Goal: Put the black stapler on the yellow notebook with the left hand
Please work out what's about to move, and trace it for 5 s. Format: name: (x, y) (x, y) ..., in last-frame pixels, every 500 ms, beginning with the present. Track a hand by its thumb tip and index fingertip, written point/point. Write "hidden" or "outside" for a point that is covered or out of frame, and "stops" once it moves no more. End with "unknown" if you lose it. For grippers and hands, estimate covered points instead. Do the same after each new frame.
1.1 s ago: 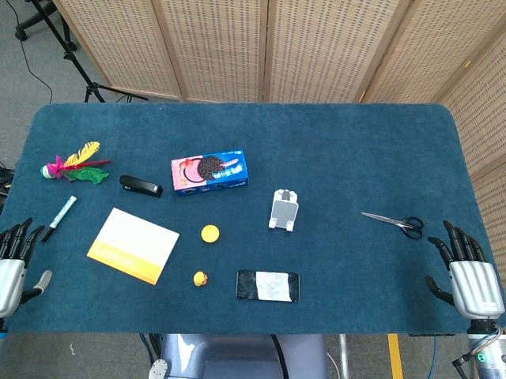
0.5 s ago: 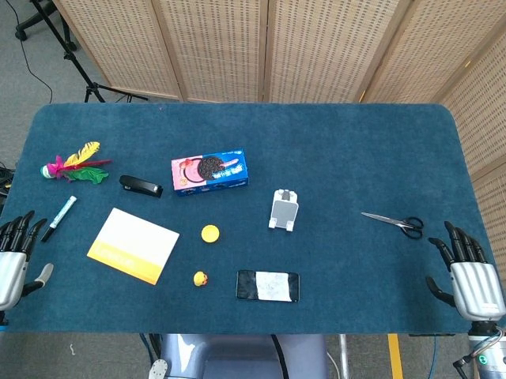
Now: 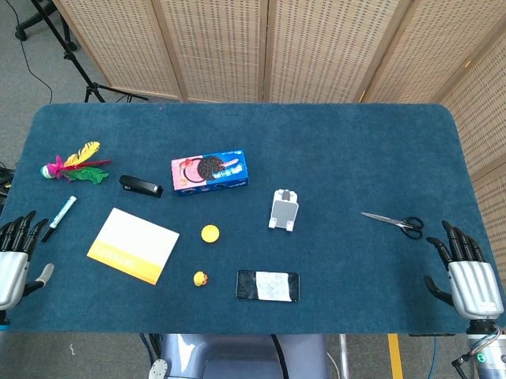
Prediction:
black stapler: (141, 186) (141, 186) (141, 186) (141, 186) (141, 186) (141, 186) (141, 188) (140, 192) (139, 191) (140, 209) (130, 237)
left robot hand: (51, 265)/(47, 220) (54, 266)/(50, 220) (61, 260)/(59, 216) (83, 236)/(85, 193) (113, 217)/(121, 176) (126, 211)/(136, 173) (132, 207)/(142, 176) (138, 198)/(141, 177) (136, 197)/(141, 178) (136, 214)/(144, 196) (127, 241)/(137, 223)

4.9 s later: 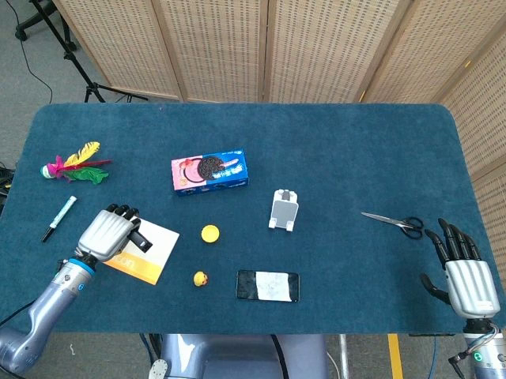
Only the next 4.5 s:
black stapler: (133, 235) (121, 246) (118, 251) stops
left robot hand: (129, 239)/(139, 220) (118, 249)/(128, 232) (114, 255)/(125, 237) (111, 258)/(123, 238) (110, 261)/(127, 230) (108, 264)/(130, 217) (110, 266)/(125, 212) (107, 294)/(113, 238) stops

